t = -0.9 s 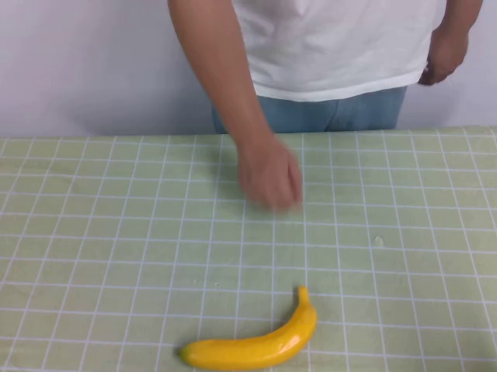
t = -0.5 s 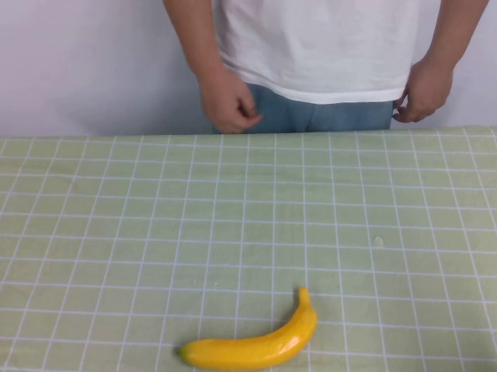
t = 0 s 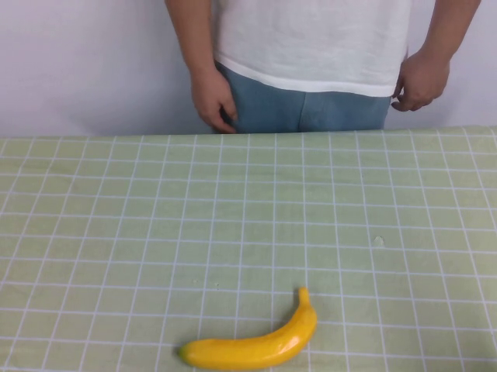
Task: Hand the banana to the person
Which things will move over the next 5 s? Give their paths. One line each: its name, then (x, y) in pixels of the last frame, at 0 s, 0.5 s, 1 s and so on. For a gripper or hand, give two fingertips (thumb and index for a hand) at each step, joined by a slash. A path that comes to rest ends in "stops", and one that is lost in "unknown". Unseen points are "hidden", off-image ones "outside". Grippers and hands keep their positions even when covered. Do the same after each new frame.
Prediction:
yellow banana: (259, 344) (259, 344) (259, 344) (259, 344) (259, 344) (259, 344) (259, 344) (259, 344) (257, 325) (251, 278) (245, 231)
hand on the left: (235, 121)/(235, 132) (231, 122)/(232, 133) (232, 124)/(231, 134) (236, 126)/(235, 134) (238, 127)/(235, 134) (239, 128)/(235, 135) (241, 129)/(235, 135) (241, 129)/(235, 135) (235, 129)/(238, 145) (221, 131)/(247, 169) (208, 132)/(256, 193)
hand on the right: (394, 95)/(391, 105) (388, 107)/(385, 117) (384, 107)/(382, 117) (391, 104)/(390, 114) (390, 99)/(387, 108) (390, 95)/(384, 103) (390, 93)/(386, 102) (391, 93)/(388, 103) (390, 92)/(388, 101) (394, 91)/(392, 100) (399, 90)/(397, 100)
robot's left gripper: outside outside outside outside outside outside outside (108, 249)/(126, 268) (209, 332)/outside (222, 348)/outside (193, 336)/(197, 359)

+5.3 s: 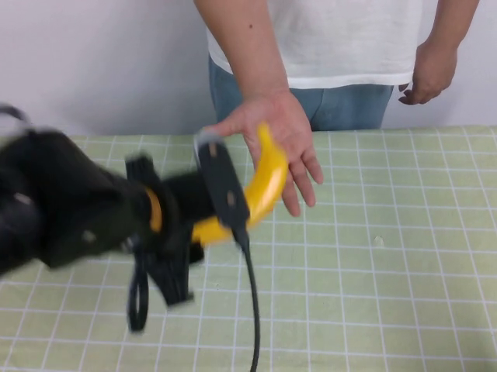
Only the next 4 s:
yellow banana: (241, 203) (268, 138) (267, 147) (261, 144) (259, 141) (258, 140) stops
hand on the left: (200, 133)/(262, 208) (203, 131)/(265, 207) (215, 132)/(275, 203) (232, 138)/(273, 180) (247, 146)/(260, 146) (250, 148)/(257, 138) stops
robot's left gripper: (188, 225)/(195, 250) (228, 131)/(233, 157) (236, 149)/(245, 186) (180, 97)/(198, 132) (83, 151)/(83, 152) (18, 287)/(18, 287) outside outside outside

